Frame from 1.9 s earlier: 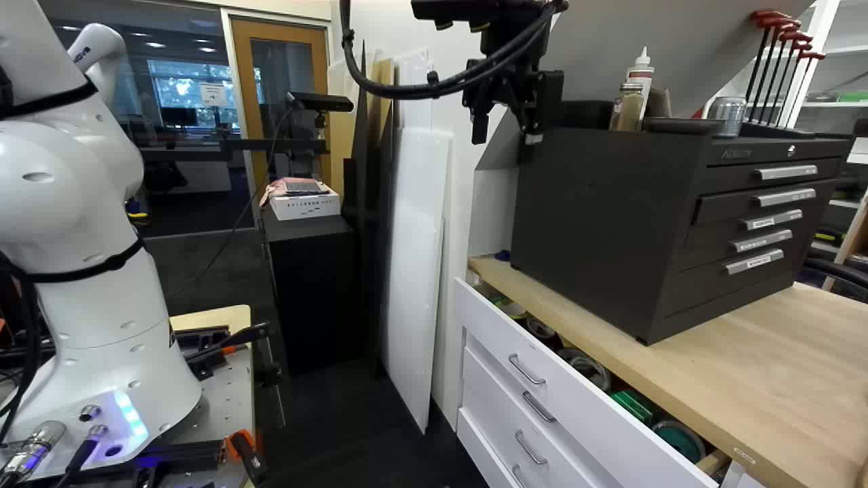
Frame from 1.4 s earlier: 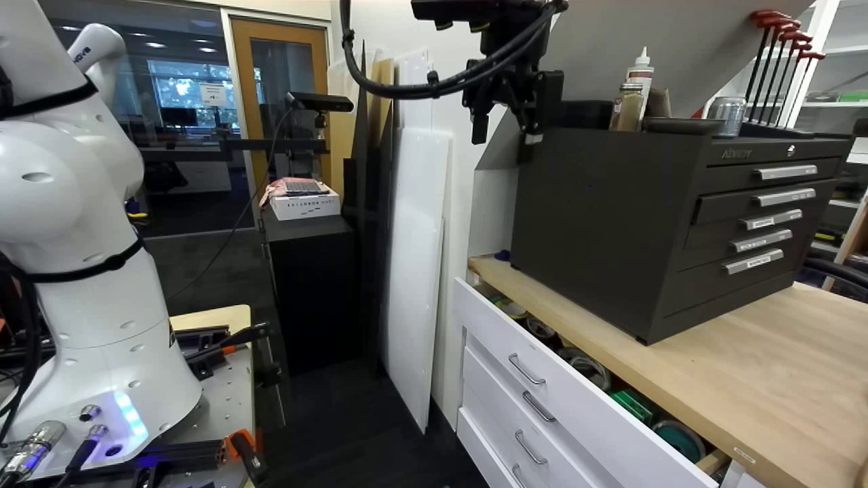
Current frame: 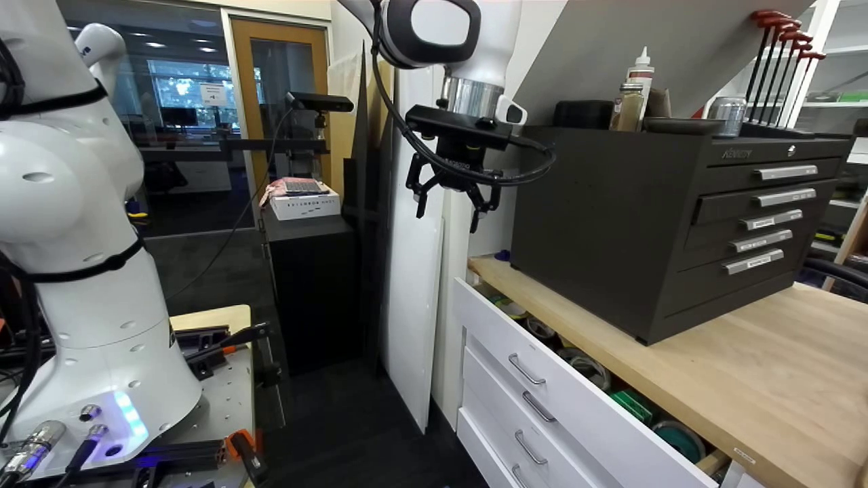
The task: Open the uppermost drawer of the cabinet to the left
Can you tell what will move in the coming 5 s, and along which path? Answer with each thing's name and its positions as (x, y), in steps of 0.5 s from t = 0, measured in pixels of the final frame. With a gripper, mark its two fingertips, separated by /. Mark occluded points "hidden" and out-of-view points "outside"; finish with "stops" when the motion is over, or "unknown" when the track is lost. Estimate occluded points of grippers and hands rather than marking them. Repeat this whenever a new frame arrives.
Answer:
gripper: (473, 230)/(424, 217) (464, 233)/(415, 222) (455, 250)/(408, 242) (443, 274)/(403, 274) (443, 278)/(403, 279) (438, 287)/(399, 287) (445, 294)/(409, 300) (466, 295)/(433, 307) (478, 292)/(446, 304) (477, 296)/(446, 308) (484, 311)/(453, 323)

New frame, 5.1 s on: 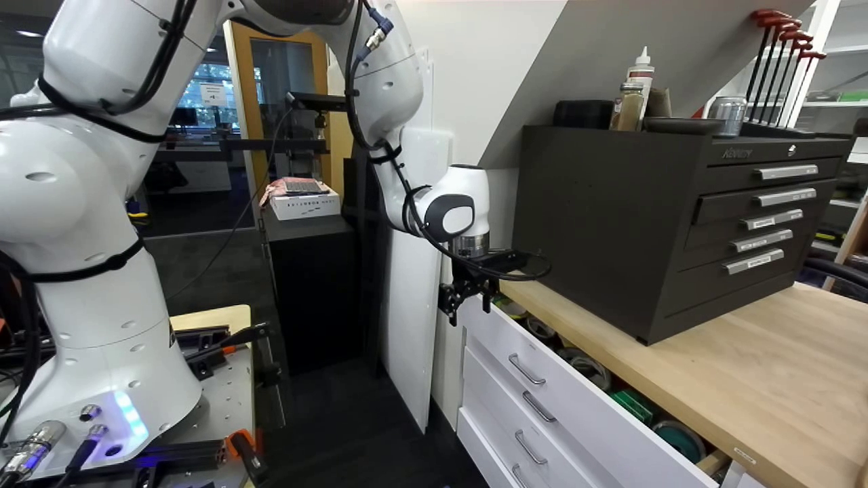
gripper: (486, 312)/(456, 324) (495, 317)/(465, 331) (504, 318)/(476, 333) (515, 321)/(488, 337) (524, 320)/(499, 337) (525, 322)/(500, 339) (523, 326)/(500, 342) (521, 330)/(510, 337) (520, 331)/(513, 336) (517, 332)/(510, 337) (500, 337)/(493, 342)

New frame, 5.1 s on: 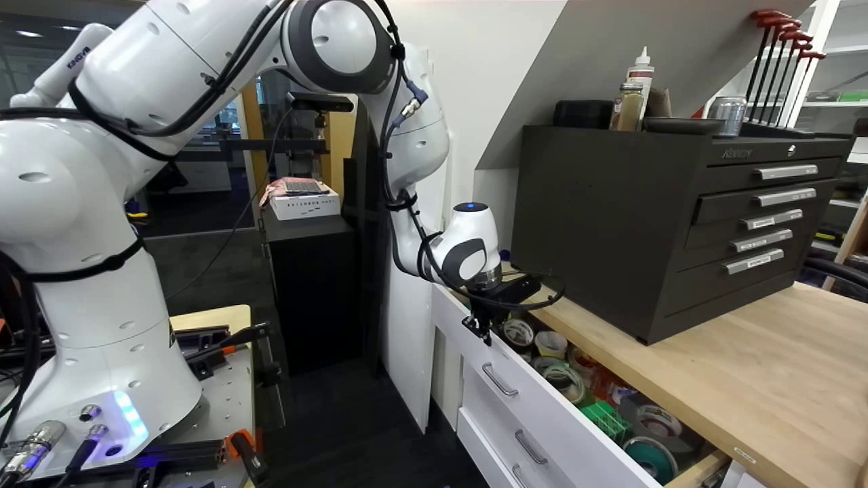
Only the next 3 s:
white drawer with tape rolls: (557, 396) (547, 399) (537, 403) (532, 404) stops
gripper: (497, 338)/(489, 343) (471, 346)/(463, 352) (461, 350)/(453, 355) (451, 353)/(443, 358) (444, 354)/(434, 361) (449, 330)/(425, 344) (448, 305)/(414, 312)

